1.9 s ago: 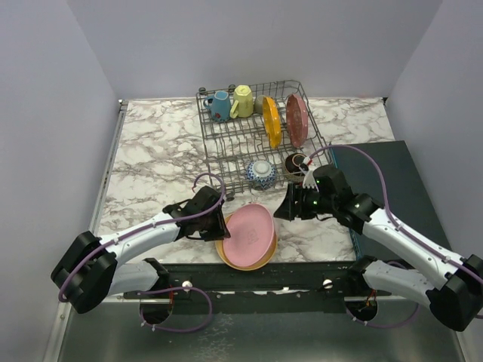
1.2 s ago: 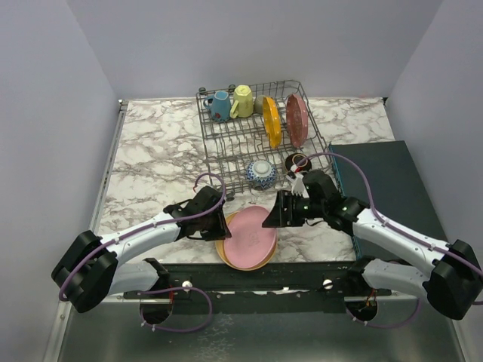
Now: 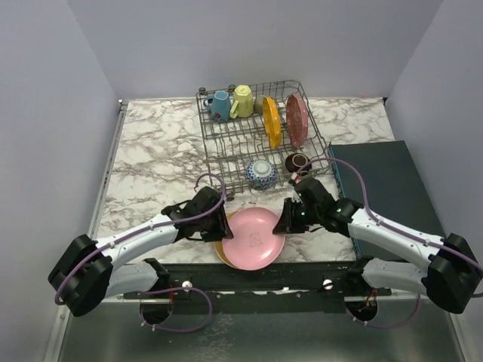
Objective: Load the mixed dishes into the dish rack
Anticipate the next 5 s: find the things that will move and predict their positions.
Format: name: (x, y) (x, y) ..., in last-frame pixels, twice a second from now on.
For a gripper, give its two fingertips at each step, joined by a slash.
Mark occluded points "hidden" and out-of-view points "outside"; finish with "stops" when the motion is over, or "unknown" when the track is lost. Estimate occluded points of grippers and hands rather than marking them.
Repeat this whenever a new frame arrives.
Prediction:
pink plate: (254, 238) (255, 219) (260, 192) (261, 162) (254, 145) (250, 140) hidden (241, 117) (242, 114) hidden (248, 125)
robot's left gripper: (224, 238)/(232, 235) (229, 218)/(244, 215) (214, 197)/(235, 196) (198, 202)/(221, 202) (196, 207)/(218, 208) stops
robot's right gripper: (275, 231)/(276, 231) (277, 211)/(279, 211) (284, 185)/(286, 185) (286, 156)/(287, 156) (274, 134)/(276, 133) (263, 127)/(264, 126) (255, 114)/(257, 114) (249, 108)/(250, 108) (257, 108)/(259, 108) (263, 115)/(265, 114) (262, 118)/(263, 118)

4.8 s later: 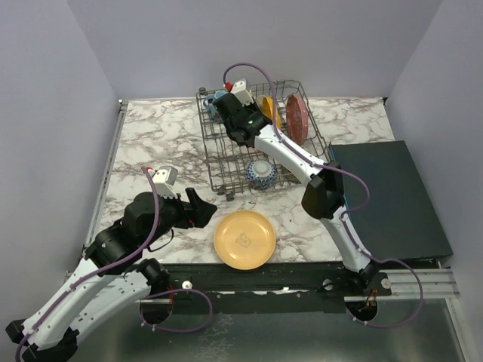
robot's right gripper: (262, 118)/(264, 117) (261, 118)/(263, 118) (260, 119)/(262, 118) (254, 126)/(260, 124) (250, 127)/(261, 124) (250, 127)/(262, 123) (251, 123)/(264, 119) (254, 123)/(267, 119) (254, 124)/(268, 120) (251, 125)/(268, 121) (242, 126)/(261, 120)

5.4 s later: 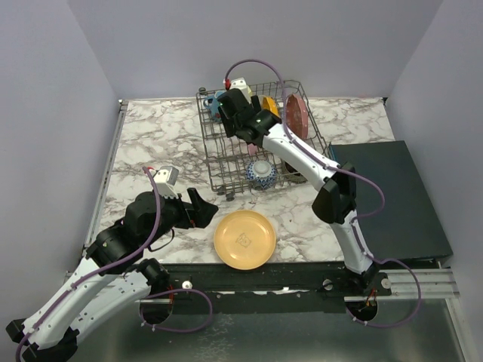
pale yellow plate: (244, 239) (244, 239) (244, 239) (244, 239) (244, 239) (244, 238) (245, 235) (248, 237) (250, 239) (253, 237) (256, 235)
robot's left gripper: (193, 205)/(217, 207) (195, 205)/(218, 207) (200, 209)/(225, 209) (202, 223)/(225, 217) (203, 240)/(223, 231) (213, 243)/(220, 240) (219, 244)/(219, 244) (222, 244)/(222, 244) (225, 247)/(225, 247) (226, 248)/(226, 248) (223, 245)/(234, 240)
robot's right gripper: (233, 127)/(254, 121) (231, 133)/(253, 127) (252, 160)/(274, 153) (268, 193)/(287, 187) (273, 224)/(292, 219) (269, 234)/(286, 232) (269, 243)/(285, 243) (265, 237)/(278, 238) (264, 235)/(276, 237) (270, 236)/(273, 236) (276, 233)/(279, 234)

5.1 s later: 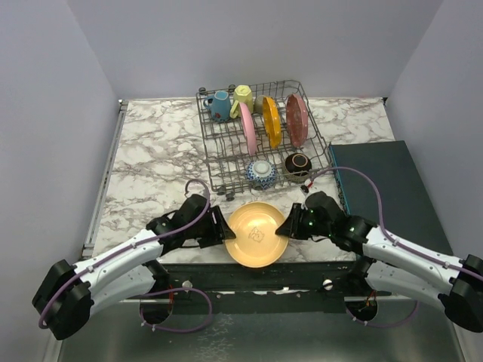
pale yellow plate: (257, 235) (261, 235) (264, 235) (265, 235) (266, 235) (266, 235) (266, 235) (268, 235) (271, 235) (275, 225) (282, 214)
blue mug: (219, 106) (219, 106) (219, 106) (219, 106) (219, 106) (219, 106) (219, 106) (218, 108) (217, 110) (217, 113) (215, 116)
blue and white patterned bowl: (261, 174) (261, 174) (261, 174) (261, 174) (261, 174) (261, 174) (261, 174) (264, 175) (267, 176) (270, 177) (272, 178)
dark brown bowl: (298, 166) (298, 166) (298, 166) (298, 166) (298, 166) (298, 166) (298, 166) (300, 166) (302, 165) (305, 164) (307, 163)
robot's left gripper: (222, 241)/(235, 236) (208, 208)/(224, 204) (188, 187)/(203, 182) (198, 172)/(211, 167) (204, 173)/(212, 170) (208, 172)/(210, 171) (211, 172)/(211, 172) (212, 174)/(212, 174) (218, 178)/(218, 178) (224, 183)/(224, 183) (226, 186)/(226, 186)
robot's right gripper: (278, 231)/(280, 232) (285, 231)/(287, 231) (286, 231)/(288, 231) (286, 230)/(288, 230) (288, 231)/(290, 231) (288, 231)/(290, 231) (288, 232)/(290, 232) (290, 234)/(292, 234) (293, 232)/(295, 232) (298, 223)/(300, 223) (306, 210)/(309, 210)

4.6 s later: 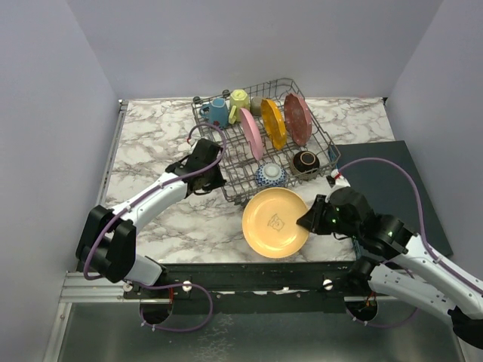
pink plate: (251, 134) (251, 136) (253, 138) (248, 141) (236, 158) (236, 158) (236, 158) (236, 158) (236, 158) (231, 167) (225, 179)
pale yellow plate: (275, 222) (283, 211) (284, 208) (282, 204) (281, 197) (282, 189) (285, 191) (288, 195) (288, 196) (285, 198) (277, 189)
wire dish rack: (264, 141) (264, 142) (263, 142) (263, 143) (263, 143) (263, 143) (263, 143) (263, 143) (263, 143) (257, 152) (249, 163)
blue mug: (217, 113) (214, 117) (213, 122) (212, 124) (212, 124) (212, 124) (212, 124) (212, 124) (212, 124) (206, 133) (196, 145)
light green mug: (239, 106) (237, 108) (235, 112) (233, 114) (233, 114) (233, 114) (233, 114) (233, 114) (233, 114) (225, 122) (216, 133)
small grey cup: (257, 106) (255, 108) (252, 110) (251, 112) (251, 112) (251, 112) (251, 112) (251, 112) (251, 112) (243, 117) (233, 126)
orange scalloped plate: (273, 124) (273, 124) (273, 126) (273, 127) (273, 127) (273, 127) (273, 127) (273, 127) (273, 127) (268, 133) (260, 141)
dusty red dotted plate: (297, 119) (297, 118) (296, 118) (295, 118) (295, 118) (295, 118) (295, 118) (295, 118) (295, 118) (289, 123) (280, 130)
robot's left gripper: (224, 184)/(224, 184) (228, 187)/(228, 187) (237, 192)/(237, 192) (238, 195)/(238, 194) (235, 200)/(243, 198) (219, 189)/(237, 185) (199, 170)/(216, 164) (206, 160)/(216, 156) (212, 159)/(212, 159) (209, 168)/(210, 168) (200, 190)/(201, 190)
robot's right gripper: (300, 220)/(302, 220) (307, 210)/(310, 210) (308, 207)/(311, 208) (307, 203)/(309, 203) (304, 195)/(307, 196) (306, 189)/(309, 189) (309, 191)/(312, 191) (312, 195)/(315, 195) (312, 196)/(315, 197) (310, 198)/(313, 198) (302, 188)/(304, 188)

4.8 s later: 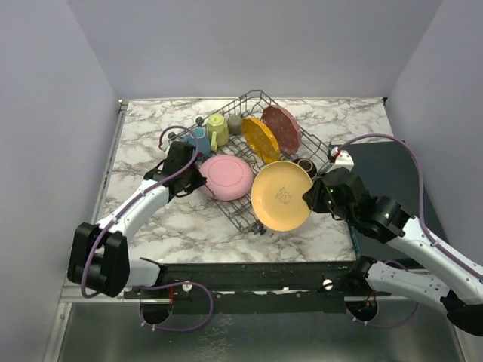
pink plate: (226, 177) (223, 183) (221, 187) stops
pale yellow plate: (281, 195) (269, 179) (258, 164) (248, 154) (238, 150) hidden hidden hidden hidden (239, 156) (239, 156)
wire dish rack: (251, 161) (248, 166) (245, 170) stops
blue mug: (197, 143) (193, 149) (191, 153) stops
light green mug: (217, 131) (213, 136) (210, 140) stops
small grey cup: (235, 124) (230, 129) (227, 133) (227, 133) hidden hidden (227, 133) stops
robot's left gripper: (204, 181)/(204, 181) (199, 193)/(201, 192) (194, 202)/(206, 195) (190, 200)/(208, 193) (188, 197)/(209, 191) stops
robot's right gripper: (306, 195)/(309, 195) (291, 177)/(294, 176) (278, 160)/(281, 159) (267, 145)/(270, 144) (258, 144)/(260, 143) (254, 147)/(256, 145) (253, 154)/(255, 153) (249, 156)/(257, 151) (243, 152)/(257, 145) (239, 161)/(257, 154) (251, 189)/(256, 187)

